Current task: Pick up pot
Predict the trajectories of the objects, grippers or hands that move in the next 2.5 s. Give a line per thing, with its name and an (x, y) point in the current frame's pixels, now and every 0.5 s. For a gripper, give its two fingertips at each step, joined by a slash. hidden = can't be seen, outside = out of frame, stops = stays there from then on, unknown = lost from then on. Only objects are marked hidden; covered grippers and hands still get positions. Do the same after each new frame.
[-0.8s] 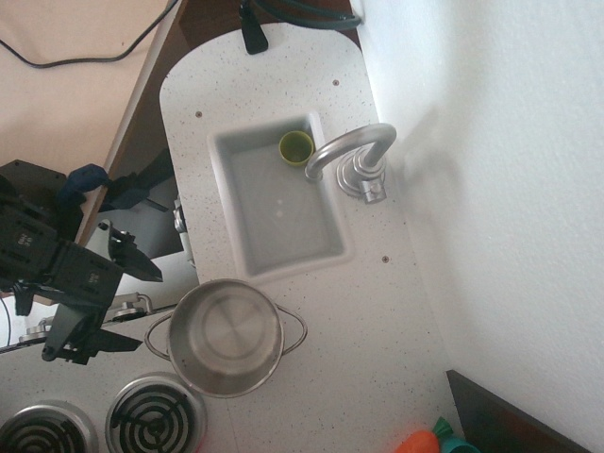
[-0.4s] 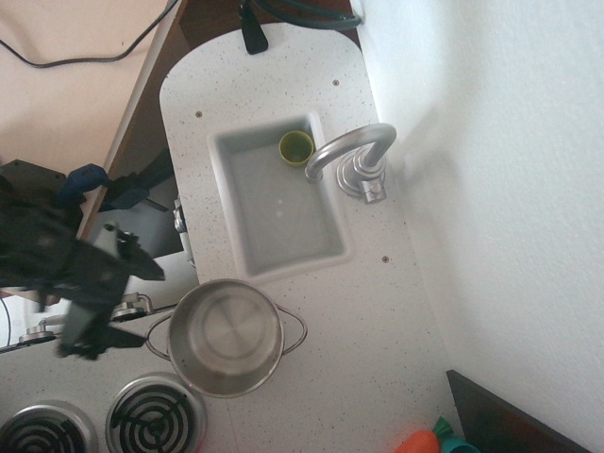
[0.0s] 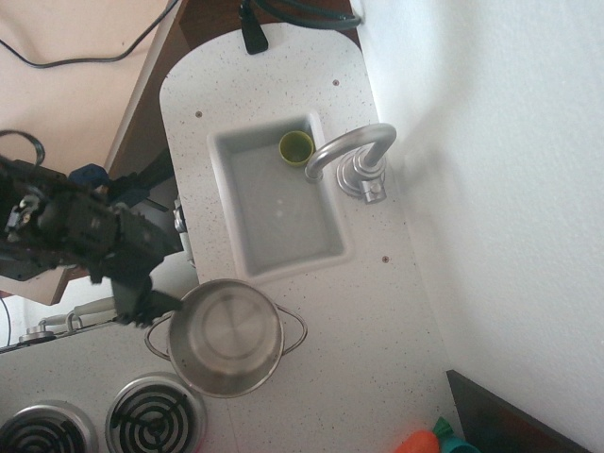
black robot gripper: (182, 248)/(183, 305) (196, 267)/(205, 299) (204, 268)/(212, 301) (209, 269)/(217, 302) (214, 278)/(220, 299) (218, 286)/(222, 296)

